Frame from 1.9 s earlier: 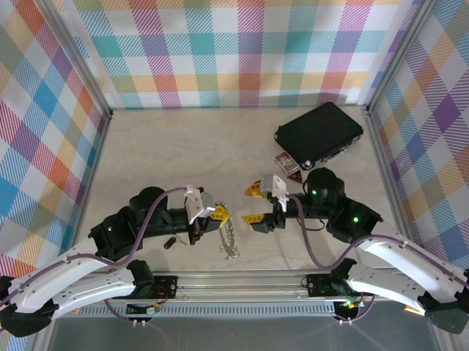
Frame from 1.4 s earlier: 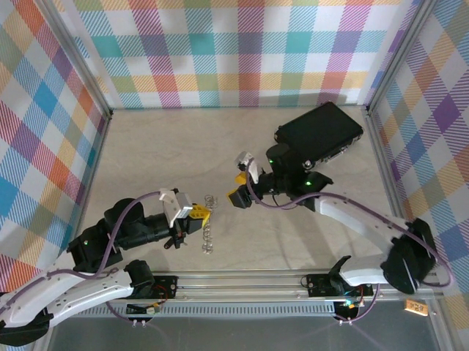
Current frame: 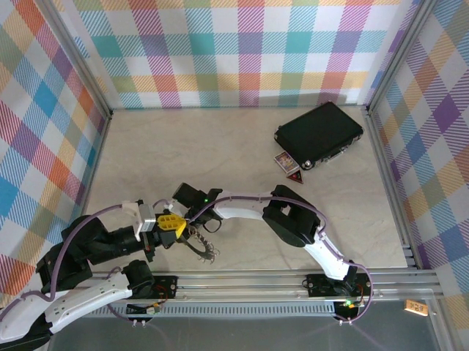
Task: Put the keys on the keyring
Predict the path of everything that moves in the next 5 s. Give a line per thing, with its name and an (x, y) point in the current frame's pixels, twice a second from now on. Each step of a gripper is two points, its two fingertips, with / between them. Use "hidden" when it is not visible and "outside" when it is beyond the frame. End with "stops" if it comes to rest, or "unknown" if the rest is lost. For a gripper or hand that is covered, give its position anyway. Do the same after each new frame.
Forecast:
metal disc with keyrings: (196, 241) (191, 242) (185, 243) (188, 242) (202, 238) (217, 234) (226, 230) (222, 228) (221, 228) (220, 228) (224, 228)
key with black tag: hidden hidden hidden hidden (203, 238) (209, 235) (215, 232) hidden hidden hidden hidden
robot's left gripper: (186, 221)/(187, 222) (185, 227)/(185, 227) (180, 231)/(180, 231) (180, 228)/(180, 229) (188, 223)/(188, 223) (208, 218)/(208, 218) (204, 213)/(204, 213) stops
robot's right gripper: (175, 239)/(181, 230) (171, 239)/(177, 231) (172, 237)/(176, 231) (177, 237)/(179, 234) (202, 235)/(204, 232) (227, 230)/(233, 224) (218, 237)/(224, 235) (214, 239)/(219, 238) (213, 238)/(217, 237) stops

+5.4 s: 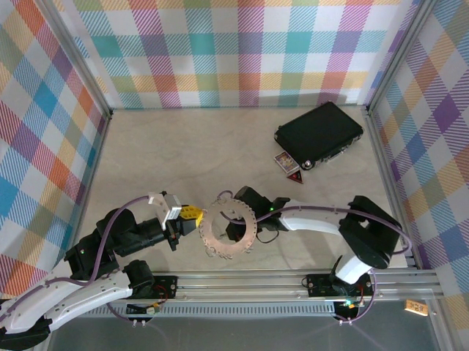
metal disc with keyrings: (228, 228) (228, 228) (226, 228) (209, 223) (192, 220) (204, 226) (211, 229) (210, 220) (208, 220) (212, 227) (219, 227)
key with black tag: (224, 235) (253, 247) (256, 247) (259, 244) (259, 243) (260, 244) (261, 244) stops
robot's left gripper: (203, 212)/(203, 212) (203, 212)/(203, 212) (201, 212)/(201, 212) (196, 212)/(196, 212) (192, 210)/(192, 210) (204, 212)/(204, 212) (203, 211)/(203, 211) (205, 212)/(205, 212) (206, 211)/(206, 211) (210, 211)/(210, 212) (215, 212)/(215, 212)
robot's right gripper: (228, 236)/(228, 236) (260, 248)/(260, 248) (266, 250)/(266, 250) (268, 241)/(268, 241) (267, 239)/(267, 239) (268, 241)/(268, 241) (273, 244)/(273, 244) (273, 244)/(275, 243) (267, 243)/(277, 239) (267, 250)/(282, 247) (265, 247)/(277, 247)

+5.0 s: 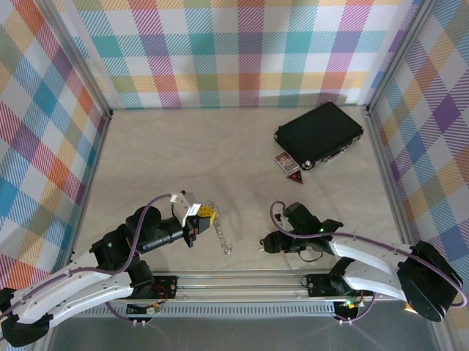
robot's right gripper: (265, 247)/(277, 247) (265, 249)/(274, 248) (265, 247)/(276, 244) (271, 250)/(280, 247) (271, 250)/(277, 248) (271, 250)/(274, 249) (271, 245)/(271, 245) (271, 246)/(271, 246) (276, 250)/(277, 249) (269, 246)/(279, 242) (271, 254)/(282, 249)

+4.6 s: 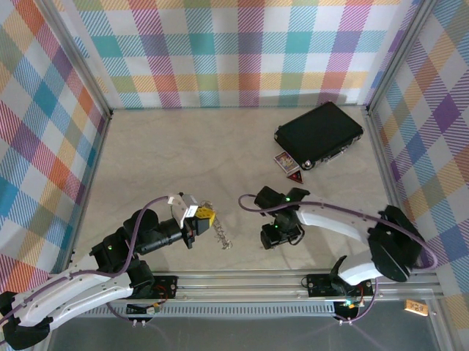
metal disc with keyrings: (217, 225) (219, 224) (220, 226) (218, 226) (217, 226) (218, 226) (217, 226) (226, 229) (235, 234) (236, 238) (236, 238)
key with black tag: (267, 246) (267, 246) hidden hidden hidden hidden (262, 244) (259, 238) (256, 237) (254, 235) (251, 237)
robot's left gripper: (214, 213)/(214, 213) (216, 213)/(216, 213) (216, 213)/(216, 213) (216, 213)/(216, 213) (215, 213)/(215, 213) (215, 213)/(215, 213) (215, 213)/(215, 213) (223, 215)/(223, 215) (233, 220)/(233, 220) (235, 225)/(235, 225) (235, 226)/(235, 227)
robot's right gripper: (269, 246)/(281, 242) (271, 253)/(281, 248) (270, 250)/(277, 246) (269, 249)/(274, 246) (270, 249)/(275, 246) (272, 247)/(273, 246) (273, 244)/(273, 244) (262, 233)/(262, 233) (257, 232)/(257, 232) (255, 232)/(255, 232) (252, 233)/(252, 232)

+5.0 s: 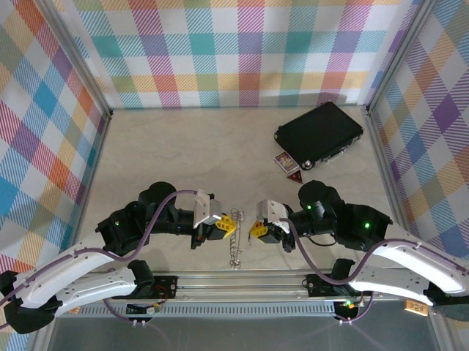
key with black tag: (251, 237) (248, 235) (246, 233) (244, 230) stops
robot's right gripper: (252, 233)/(252, 232) (249, 231)/(249, 231) (246, 230)/(246, 230) (246, 225)/(246, 225) (246, 224)/(246, 224) (248, 223)/(248, 223) (246, 222)/(246, 222) (246, 223)/(246, 222) (245, 223)/(245, 223) (246, 226)/(246, 225) (248, 227)/(248, 227)

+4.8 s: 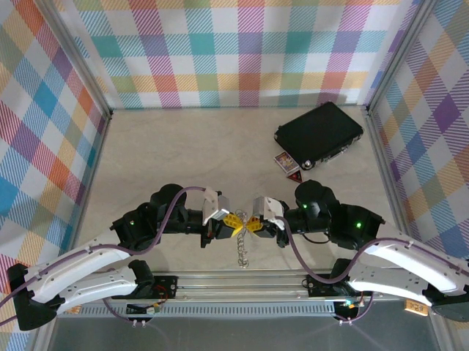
metal disc with keyrings: (242, 238) (242, 237) (243, 235) (243, 229) (238, 235) (230, 235) (231, 235) (232, 234) stops
key with black tag: (245, 229) (246, 228) (247, 226) (245, 223) (240, 229) (234, 229) (235, 227) (235, 227) (235, 227) (236, 229) (237, 231)
robot's left gripper: (242, 225)/(242, 225) (242, 224)/(242, 224) (243, 220)/(243, 220) (243, 215)/(243, 215) (237, 220)/(237, 220) (230, 222)/(230, 222) (231, 221)/(231, 221) (232, 221)/(232, 221) (232, 221)/(232, 222) (232, 219)/(232, 220) (232, 217)/(232, 217)
robot's right gripper: (247, 227)/(247, 227) (248, 227)/(248, 226) (249, 226)/(249, 226) (255, 233)/(256, 220) (254, 233)/(254, 225) (247, 228)/(247, 223) (239, 223)/(240, 219) (237, 224)/(237, 221) (235, 223)/(235, 222) (235, 221)/(235, 221) (236, 228)/(237, 220)

